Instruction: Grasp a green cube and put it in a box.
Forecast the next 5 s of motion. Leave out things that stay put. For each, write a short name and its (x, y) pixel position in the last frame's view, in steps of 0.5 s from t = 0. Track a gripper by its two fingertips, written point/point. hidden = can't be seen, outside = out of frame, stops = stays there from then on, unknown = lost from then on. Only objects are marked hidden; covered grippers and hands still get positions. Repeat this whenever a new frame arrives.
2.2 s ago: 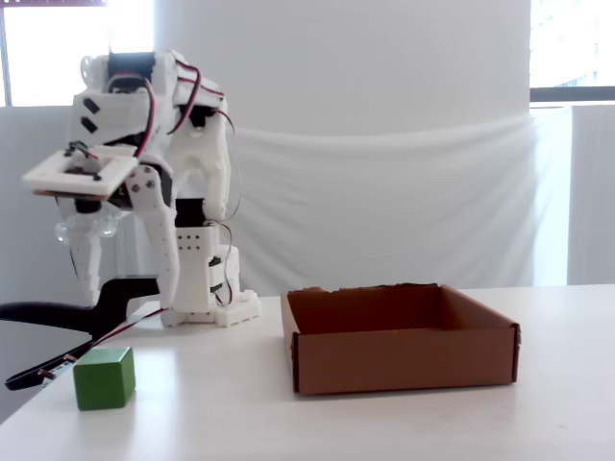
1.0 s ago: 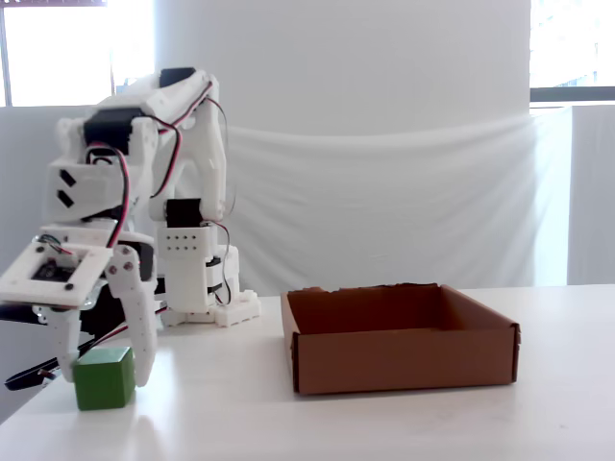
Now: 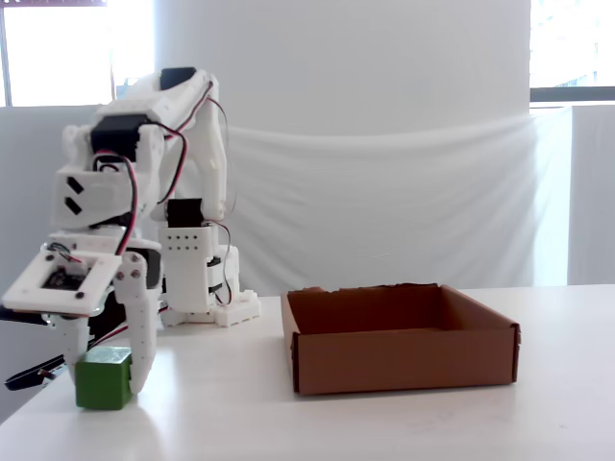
green cube: (105, 378) (141, 354) (234, 288) (325, 281) (336, 326) stops
white robot gripper: (78, 386)/(135, 393) (116, 363)/(172, 367) (209, 299)/(265, 298) (300, 295)/(352, 288) (314, 333)/(361, 327) (314, 317)/(373, 303) (239, 260)/(308, 254) (184, 312)/(229, 309) (180, 330)/(221, 327) (184, 332)/(222, 330) (187, 333)/(223, 331)

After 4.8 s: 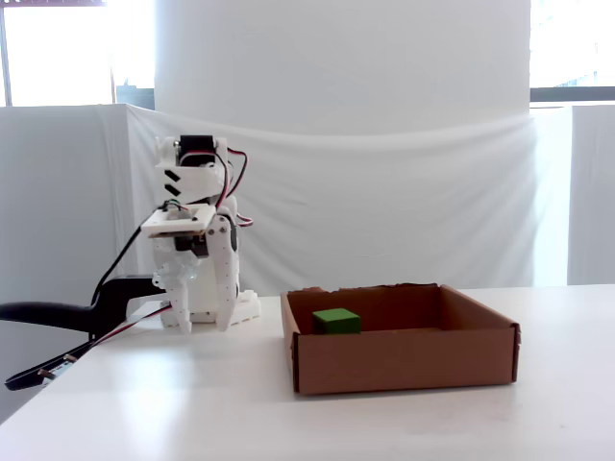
white robot gripper: (186, 333)/(222, 331) (187, 333)/(226, 330) (188, 332)/(230, 329) (188, 331)/(233, 327) stops

